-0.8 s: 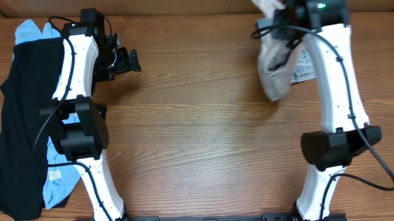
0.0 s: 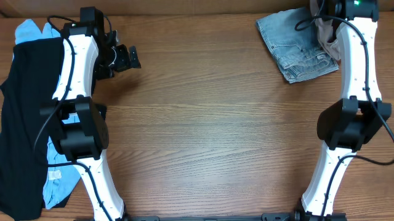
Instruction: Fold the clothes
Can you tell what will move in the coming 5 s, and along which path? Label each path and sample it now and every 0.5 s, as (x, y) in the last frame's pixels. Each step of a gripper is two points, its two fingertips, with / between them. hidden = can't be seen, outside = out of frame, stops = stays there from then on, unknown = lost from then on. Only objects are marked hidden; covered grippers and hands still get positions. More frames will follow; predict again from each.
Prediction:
beige folded shorts: (332, 26) (312, 34) (296, 40) stops
robot's right gripper: outside (315, 13)/(317, 12) (260, 29)/(287, 15) (252, 16)/(285, 9) (240, 0)/outside (251, 17)/(293, 5) (281, 40)/(328, 29) (288, 111)/(323, 108) (282, 124)/(312, 124) stops

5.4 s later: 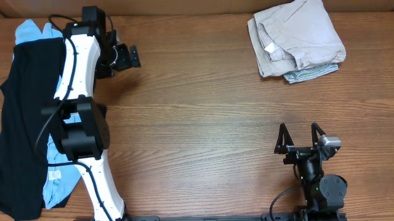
robot's left gripper: (114, 74)/(140, 65) (104, 39)/(142, 35) (43, 60)/(96, 58) (98, 94)/(133, 93) (98, 117)/(133, 117) (101, 125)/(135, 125) (107, 131)/(138, 130) stops

